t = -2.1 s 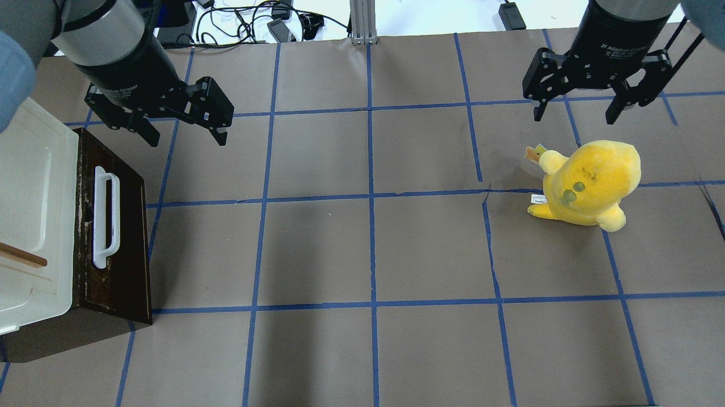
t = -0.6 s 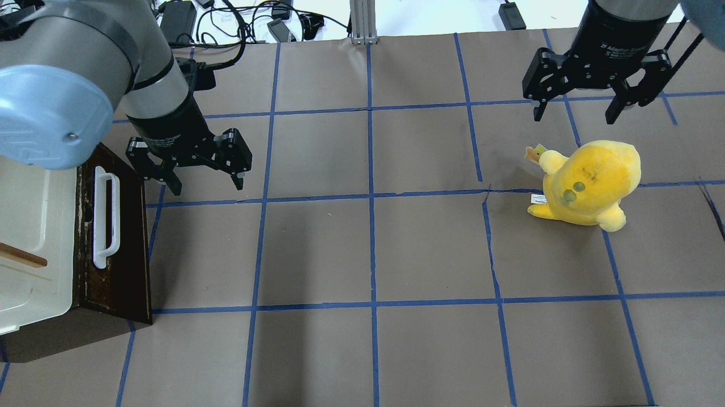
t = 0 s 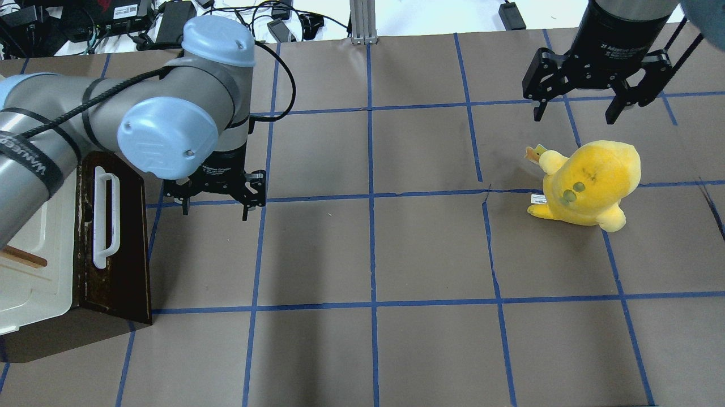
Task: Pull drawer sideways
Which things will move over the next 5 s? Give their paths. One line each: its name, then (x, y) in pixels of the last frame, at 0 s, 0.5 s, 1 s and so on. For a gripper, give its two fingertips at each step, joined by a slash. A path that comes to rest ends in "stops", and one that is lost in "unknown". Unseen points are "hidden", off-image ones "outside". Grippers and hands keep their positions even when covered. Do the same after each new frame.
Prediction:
dark wooden drawer with white handle: (72, 226) (72, 226) (72, 226) (72, 226) (72, 226) (75, 226) (78, 225) (85, 224) (98, 221) (104, 220) (110, 219)
robot's left gripper: (189, 212)/(242, 217) (163, 203)/(209, 225) (133, 205)/(172, 233) (105, 210)/(140, 237) (96, 212)/(123, 234) (103, 221)/(112, 228) (106, 220)/(115, 227) (111, 216)/(119, 223) (120, 214)/(122, 215) (125, 213)/(126, 213) (134, 208)/(135, 209)

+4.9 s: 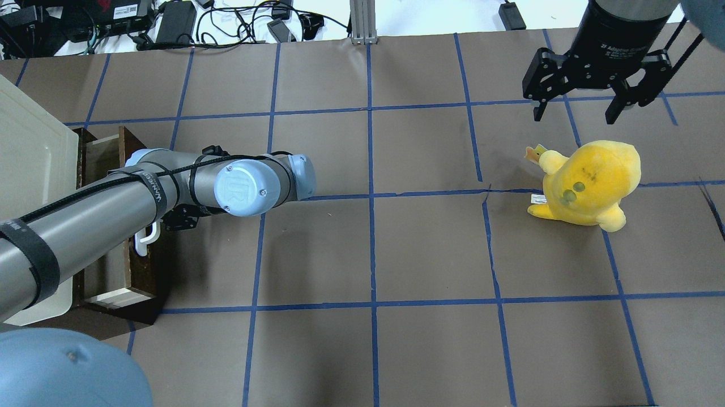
dark wooden drawer with white handle: (109, 219) (113, 219) (118, 218) (123, 217) stops
robot's left gripper: (132, 209)/(133, 210) (137, 206)/(138, 207) (143, 204)/(143, 205) (149, 205)/(150, 206) (150, 205)/(151, 206) (151, 204)/(153, 207) (148, 194)/(171, 216) (175, 182)/(220, 204) (209, 174)/(266, 181) (183, 164)/(245, 166) (166, 141)/(227, 139)

